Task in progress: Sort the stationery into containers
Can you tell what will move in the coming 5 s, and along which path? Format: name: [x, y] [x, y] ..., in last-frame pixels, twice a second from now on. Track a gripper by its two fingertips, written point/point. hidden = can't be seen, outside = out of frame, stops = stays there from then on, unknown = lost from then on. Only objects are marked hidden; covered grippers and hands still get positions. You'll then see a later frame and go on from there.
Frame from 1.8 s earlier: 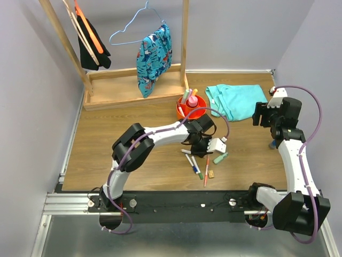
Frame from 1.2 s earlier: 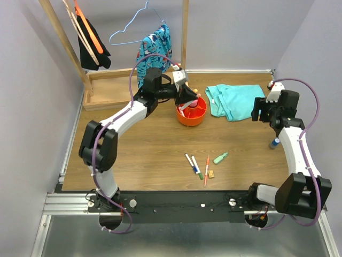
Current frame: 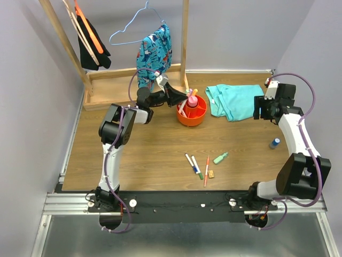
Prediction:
white marker with blue cap: [191, 163] [191, 163] [191, 163] [191, 163] [191, 163] [191, 164] [190, 165] [183, 166] [188, 128] [190, 102] [187, 97]
robot's left gripper: [187, 95]/[187, 96] [182, 97]/[183, 100] [183, 104]/[184, 110] [186, 152]/[183, 158] [194, 161]/[191, 167] [197, 167]/[194, 171] [197, 170]/[194, 174] [195, 173]/[194, 174] [199, 125]/[199, 126] [198, 89]/[198, 90] [193, 86]/[193, 86]
robot's right gripper: [254, 114]/[268, 114] [254, 115]/[268, 115] [251, 118]/[265, 118] [249, 126]/[263, 125] [248, 129]/[262, 127] [248, 131]/[261, 128] [248, 131]/[261, 129] [248, 132]/[262, 129] [247, 130]/[261, 128] [249, 122]/[262, 121] [251, 121]/[265, 120]

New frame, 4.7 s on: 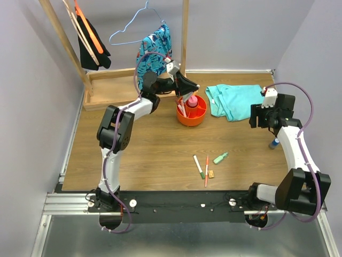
white marker with blue cap: [190, 94] [184, 98] [184, 104] [183, 108] stops
white marker with green cap: [199, 167] [199, 167] [199, 167] [199, 167] [199, 167] [199, 167] [199, 167] [199, 167] [199, 167] [197, 169] [195, 157]
robot's left gripper: [198, 86]/[198, 86] [188, 87]/[188, 88] [187, 91]/[187, 91] [181, 96]/[182, 96] [181, 86]/[182, 87] [206, 64]/[205, 72] [196, 136]/[193, 143] [198, 166]/[193, 172] [203, 169]/[199, 174] [202, 173]/[199, 176] [195, 168]/[195, 169]
robot's right gripper: [250, 121]/[264, 119] [252, 120]/[265, 119] [254, 116]/[268, 115] [254, 116]/[268, 115] [244, 120]/[256, 116] [226, 119]/[238, 113] [242, 106]/[258, 106] [241, 120]/[256, 123] [241, 122]/[256, 125] stops

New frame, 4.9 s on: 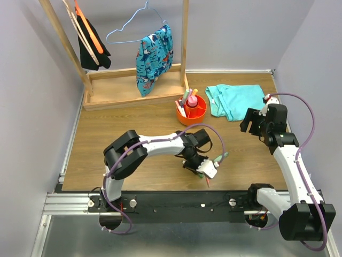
white marker with green cap: [194, 169] [201, 114] [198, 99] [194, 100] [191, 101] [188, 104] [184, 107] [181, 109] stops
robot's left gripper: [198, 173]/[197, 174] [207, 113]/[207, 113] [202, 94]/[203, 94] [197, 95]/[198, 95] [193, 96]/[193, 96] [190, 101]/[190, 101] [184, 104]/[184, 104] [179, 98]/[181, 102] [165, 94]/[168, 100] [152, 118]/[156, 124] [144, 121]/[150, 127]
robot's right gripper: [242, 124]/[257, 127] [241, 123]/[256, 126] [245, 117]/[260, 119] [246, 116]/[261, 117] [248, 116]/[263, 116] [248, 116]/[263, 116] [248, 117]/[263, 116] [248, 116]/[262, 116] [222, 127]/[232, 119] [207, 134]/[217, 130] [200, 153]/[208, 150]

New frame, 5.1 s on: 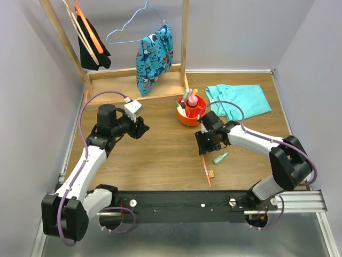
orange pen: [206, 171] [206, 171] [207, 169] [188, 133] [180, 106] [181, 103] [183, 105] stops
robot's left gripper: [143, 121]/[149, 127] [140, 125]/[147, 131] [140, 125]/[147, 131] [140, 114]/[147, 119] [141, 111]/[148, 117] [142, 113]/[149, 118] [143, 113]/[150, 118] [145, 112]/[151, 118] [146, 111]/[153, 117] [166, 126]/[169, 135] [165, 126]/[168, 136]
robot's right gripper: [200, 154]/[208, 151] [199, 159]/[206, 157] [201, 156]/[202, 156] [182, 119]/[182, 119] [170, 82]/[170, 82] [174, 86]/[174, 86] [177, 95]/[177, 95] [178, 104]/[182, 100] [197, 103]/[206, 100] [213, 137]/[223, 136] [214, 140]/[225, 138]

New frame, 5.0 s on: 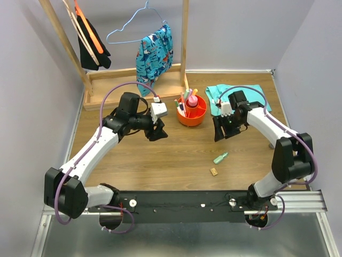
mint green highlighter: [220, 158] [220, 158] [220, 157] [219, 157] [220, 150] [220, 129] [211, 111] [204, 96] [201, 97] hidden hidden
robot's left gripper: [165, 126]/[168, 136] [165, 127]/[168, 136] [165, 127]/[168, 136] [165, 128]/[168, 136] [165, 125]/[169, 134] [166, 124]/[169, 132] [164, 122]/[168, 131] [162, 120]/[166, 129] [161, 119]/[165, 128] [160, 120]/[165, 128] [158, 121]/[163, 129]
robot's right gripper: [215, 140]/[224, 138] [219, 149]/[227, 154] [217, 152]/[225, 157] [217, 153]/[222, 156] [219, 145]/[223, 147] [220, 124]/[223, 125] [206, 95]/[209, 95] [203, 91]/[206, 91] [200, 94]/[203, 94] [200, 100]/[206, 99] [209, 136]/[215, 136]

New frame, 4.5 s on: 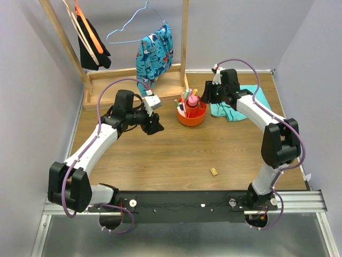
small tan eraser: [214, 172] [214, 172] [214, 172] [215, 171] [216, 170] hidden hidden hidden [200, 105] stops
robot's left gripper: [160, 120]/[165, 128] [158, 121]/[163, 129] [155, 127]/[160, 136] [151, 129]/[156, 138] [151, 128]/[156, 136] [152, 113]/[157, 121] [153, 107]/[159, 115] [154, 106]/[160, 113] [154, 106]/[160, 113] [155, 105]/[161, 112] [159, 106]/[164, 113]
robot's right gripper: [200, 100]/[206, 99] [209, 136]/[215, 136] [206, 166]/[214, 165] [209, 170]/[217, 169] [214, 171]/[216, 171] [197, 119]/[199, 119] [206, 92]/[208, 92] [200, 97]/[201, 97] [197, 100]/[202, 100] [247, 99]/[254, 100] [266, 127]/[276, 126]

